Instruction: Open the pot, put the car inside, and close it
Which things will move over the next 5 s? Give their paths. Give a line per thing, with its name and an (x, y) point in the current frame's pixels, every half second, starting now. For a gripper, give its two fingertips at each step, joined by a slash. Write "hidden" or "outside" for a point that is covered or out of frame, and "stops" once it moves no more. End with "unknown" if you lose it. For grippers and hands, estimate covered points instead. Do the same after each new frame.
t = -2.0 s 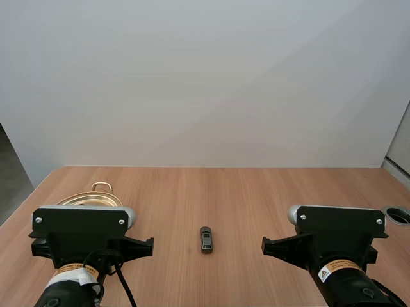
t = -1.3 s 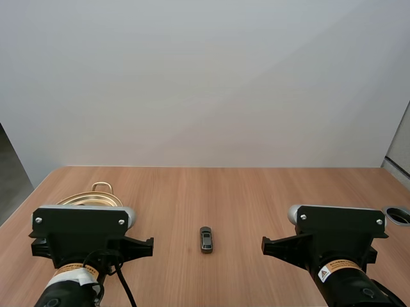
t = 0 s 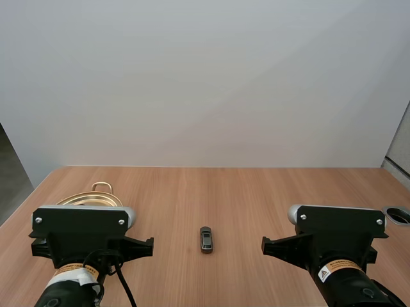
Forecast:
robot's left gripper: (108, 220)/(108, 220) (108, 220)/(108, 220) (108, 220)/(108, 220) (108, 220)/(108, 220) (108, 219)/(108, 219) (101, 184)/(101, 184) (38, 97)/(38, 97) (24, 106)/(24, 106) (64, 174)/(64, 174) (51, 193)/(91, 197) (46, 187)/(87, 190)
robot's right gripper: (304, 228)/(304, 228) (304, 228)/(304, 228) (304, 228)/(304, 228) (304, 228)/(304, 228) (304, 228)/(304, 228) (310, 190)/(310, 190) (295, 131)/(295, 131) (289, 115)/(289, 115) (246, 177)/(246, 177) (218, 188)/(247, 175) (213, 194)/(244, 181)

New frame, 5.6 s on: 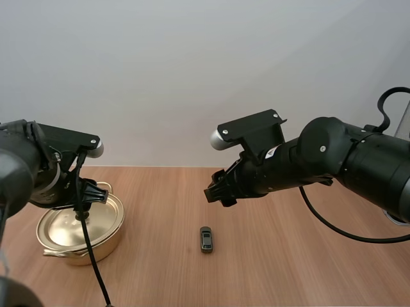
gold pot lid with black knob: (81, 221) (81, 221) (81, 221) (82, 220) (82, 218) (78, 203) (73, 180) (71, 178) stops
robot's left gripper: (40, 197)/(80, 204) (58, 207)/(95, 208) (58, 209)/(95, 209) (61, 212)/(97, 212) (71, 213)/(85, 211) (67, 192)/(82, 190) (60, 167)/(76, 167) stops
robot's right gripper: (213, 192)/(244, 180) (211, 193)/(242, 182) (211, 193)/(242, 182) (210, 193)/(242, 182) (210, 193)/(242, 182) (213, 188)/(244, 176) (193, 223)/(222, 214) (195, 229)/(223, 220) (195, 241)/(221, 233) (197, 248)/(222, 239) (193, 246)/(218, 238)

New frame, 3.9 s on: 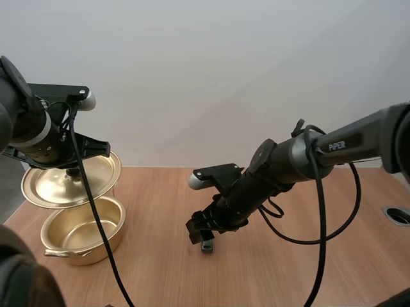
gold pot lid with black knob: (71, 178) (71, 178) (72, 177) (72, 177) (62, 163) (53, 156) (49, 158) (47, 152) (41, 143) (38, 139) (38, 138)
dark gray toy car: (206, 240) (205, 240) (205, 240) (204, 240) (176, 215) (142, 200) (119, 202) (114, 207) (95, 217) (85, 219) (86, 221)
robot's left gripper: (59, 165)/(75, 166) (59, 165)/(75, 166) (60, 165)/(76, 165) (60, 165)/(76, 165) (52, 145)/(68, 147) (37, 139)/(55, 141) (35, 142)/(54, 144) (25, 127)/(45, 130) (21, 124)/(41, 127) stops
robot's right gripper: (194, 240)/(221, 231) (197, 246)/(223, 237) (194, 245)/(219, 237) (201, 250)/(213, 246) (185, 222)/(196, 218) (136, 208)/(145, 201) (120, 209)/(129, 199) (110, 212)/(119, 202) (94, 237)/(101, 225) (83, 224)/(90, 213) (89, 232)/(95, 220)

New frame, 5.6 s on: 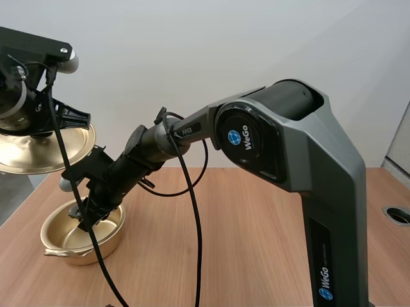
gold pot lid with black knob: (39, 138) (39, 139) (39, 139) (38, 138) (32, 138) (49, 160) (69, 194) (77, 211) (78, 216) (80, 219) (80, 223)
dark gray toy car: (84, 214) (86, 230) (85, 232) (85, 232) (85, 232) (85, 232) (85, 232) (85, 232) hidden hidden hidden
robot's left gripper: (21, 124)/(42, 127) (22, 125)/(42, 128) (21, 125)/(41, 128) (20, 124)/(41, 127) (11, 120)/(32, 124) (30, 139)/(48, 140) (59, 190)/(74, 191) (65, 199)/(80, 200) (65, 206)/(79, 207) (69, 209)/(84, 210) (68, 212)/(82, 214)
robot's right gripper: (84, 223)/(92, 212) (79, 232)/(95, 210) (75, 220)/(95, 200) (82, 207)/(99, 182) (123, 176)/(142, 159) (170, 159)/(192, 155) (187, 132)/(211, 132) (188, 105)/(217, 104) (187, 99)/(218, 97) stops

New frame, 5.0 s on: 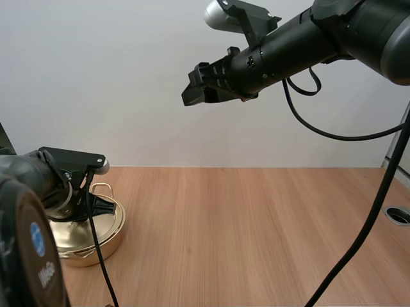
robot's left gripper: (68, 212)/(82, 214) (67, 211)/(81, 211) (55, 208)/(91, 213) (56, 208)/(90, 213) (65, 207)/(79, 209) (69, 213)/(83, 214) (76, 206)/(90, 206) (75, 210)/(89, 210) (74, 217)/(88, 217) (72, 216)/(87, 217) (52, 198)/(89, 200)

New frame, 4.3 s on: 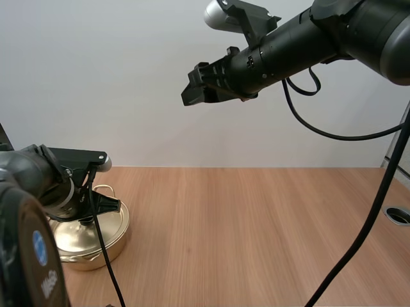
robot's left gripper: (73, 217)/(88, 218) (57, 208)/(94, 210) (46, 178)/(77, 182) (49, 151)/(49, 151) (86, 128)/(86, 128) (108, 174)/(108, 174) (116, 202)/(116, 202) (115, 220)/(115, 220) (113, 220)/(113, 220) (111, 220)/(111, 220) (110, 219)/(110, 219)
robot's right gripper: (186, 99)/(217, 97) (186, 98)/(217, 97) (189, 101)/(219, 98) (236, 113)/(238, 113) (275, 152)/(275, 152) (274, 180)/(274, 180) (274, 205)/(274, 205) (291, 197)/(291, 197) (282, 213)/(282, 213) (278, 225)/(278, 225) (279, 228)/(279, 228)

